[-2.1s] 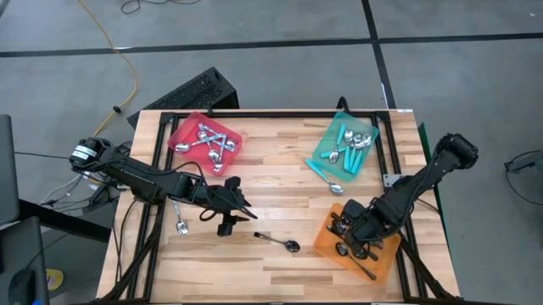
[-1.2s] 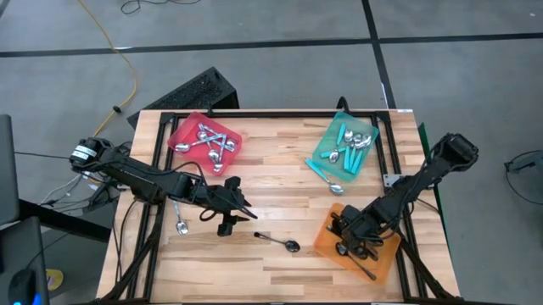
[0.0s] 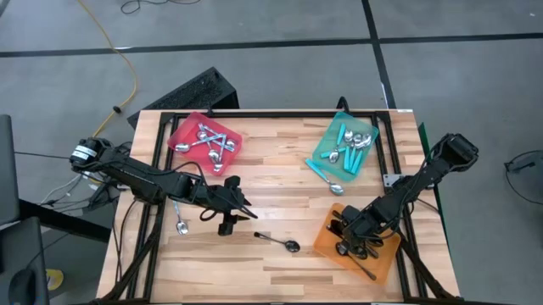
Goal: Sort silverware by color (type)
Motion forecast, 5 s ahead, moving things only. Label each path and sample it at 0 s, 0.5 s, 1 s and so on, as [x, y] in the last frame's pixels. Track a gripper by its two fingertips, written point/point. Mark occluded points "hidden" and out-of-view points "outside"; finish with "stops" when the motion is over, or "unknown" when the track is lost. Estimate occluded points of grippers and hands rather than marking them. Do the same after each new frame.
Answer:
robot's left gripper: [251, 206]/[249, 218] [251, 206]/[249, 218] [251, 206]/[249, 218] [251, 206]/[249, 218] [251, 205]/[250, 218] [238, 206]/[240, 217] [194, 205]/[202, 212] [177, 209]/[189, 211] [167, 217]/[179, 216] [167, 215]/[178, 212] [176, 215]/[187, 212]
robot's right gripper: [354, 238]/[356, 237] [354, 239]/[356, 237] [354, 241]/[358, 236] [354, 244]/[358, 239] [351, 235]/[354, 229] [330, 211]/[333, 205] [312, 192]/[315, 187] [309, 185]/[311, 179] stops

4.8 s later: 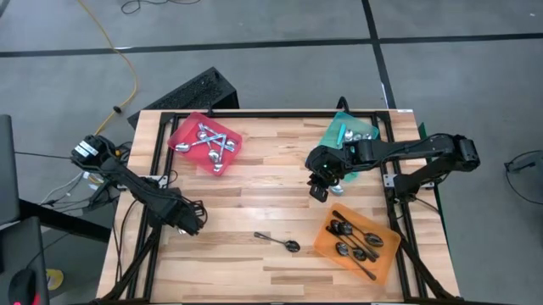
silver spoon with pale handle: [178, 215] hidden hidden [204, 210] [231, 209] [244, 190] [258, 190] [255, 203] [252, 213] stops
robot's left gripper: [177, 216]/[188, 213] [181, 213]/[186, 212] [185, 212]/[185, 212] [205, 217]/[205, 217] [229, 217]/[229, 217] [245, 196]/[245, 196] [258, 193]/[258, 193] [257, 206]/[257, 206] [249, 218]/[249, 218] stops
robot's right gripper: [307, 184]/[310, 179] [306, 184]/[308, 178] [306, 184]/[308, 178] [304, 183]/[306, 178] [299, 182]/[301, 176] [280, 181]/[282, 175] [260, 186]/[262, 177] [263, 194]/[263, 183] [284, 197]/[282, 185] [281, 200]/[277, 187] [266, 207]/[260, 195]

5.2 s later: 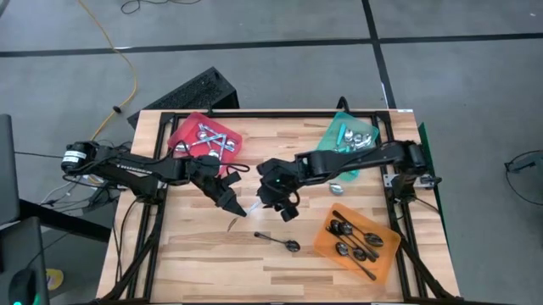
silver spoon with pale handle: [249, 210] [249, 210] [250, 209] [251, 208] [252, 207] [238, 186] [218, 158] [213, 149] [212, 132] [210, 126] [214, 133]
robot's left gripper: [246, 215]/[246, 215] [246, 215]/[246, 215] [247, 214]/[247, 214] [250, 209]/[250, 209] [250, 200]/[250, 201] [221, 149]/[222, 151] [188, 127]/[187, 129] stops
robot's right gripper: [264, 208]/[258, 196] [264, 206]/[260, 197] [265, 202]/[263, 198] [269, 202]/[267, 199] [269, 202]/[268, 200] [258, 188]/[258, 186] [240, 171]/[241, 169] [223, 165]/[224, 163] [220, 147]/[222, 146] [221, 142]/[222, 141] [226, 143]/[227, 141]

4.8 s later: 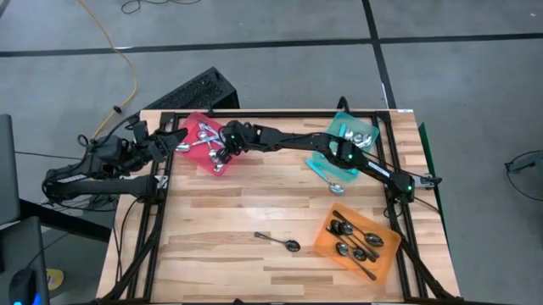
robot's left gripper: [188, 130]/[188, 132] [188, 130]/[189, 132] [188, 131]/[189, 133] [188, 131]/[189, 133] [188, 130]/[189, 132] [188, 131]/[189, 133] [188, 131]/[190, 133] [190, 134]/[192, 137] [223, 156]/[226, 160] [239, 158]/[241, 162] [239, 158]/[242, 161]
robot's right gripper: [224, 144]/[225, 143] [227, 143]/[229, 142] [229, 145]/[231, 143] [230, 145]/[231, 143] [228, 148]/[231, 144] [226, 143]/[229, 139] [228, 125]/[233, 118] [272, 112]/[276, 105] [312, 135]/[316, 128] [327, 175]/[333, 169] [327, 187]/[333, 181]

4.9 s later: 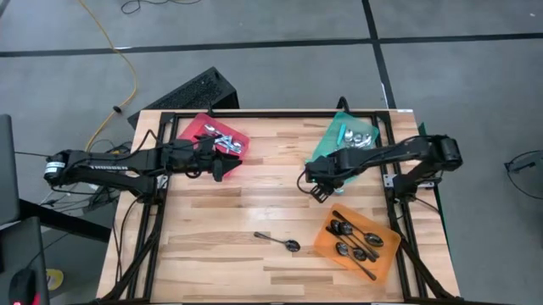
teal-handled spoon: [325, 177] [325, 177] [320, 176] [315, 176] [306, 176] [277, 181] [263, 175] [256, 168] [263, 144] [290, 135] [308, 140]
robot's right gripper: [327, 186]/[333, 180] [326, 193]/[333, 186] [334, 193]/[340, 186] [337, 192]/[338, 192] [318, 196]/[318, 196] [292, 201]/[292, 201] [273, 196]/[273, 196] [264, 195]/[264, 195] [274, 168]/[274, 168] [290, 163]/[290, 163] [306, 166]/[306, 166]

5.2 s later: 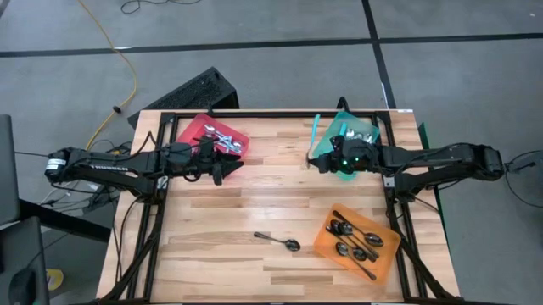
teal-handled spoon: [312, 140] [329, 136] [339, 135] [345, 138] [347, 143] stops
robot's right gripper: [309, 162]/[309, 162] [318, 154]/[318, 154] [332, 148]/[332, 148] [337, 155]/[337, 155] [340, 159]/[340, 159] [338, 160]/[338, 160] [338, 161]/[340, 161] [335, 159]/[339, 159] [313, 143]/[318, 140] [296, 192]/[298, 184] [291, 230]/[291, 222]

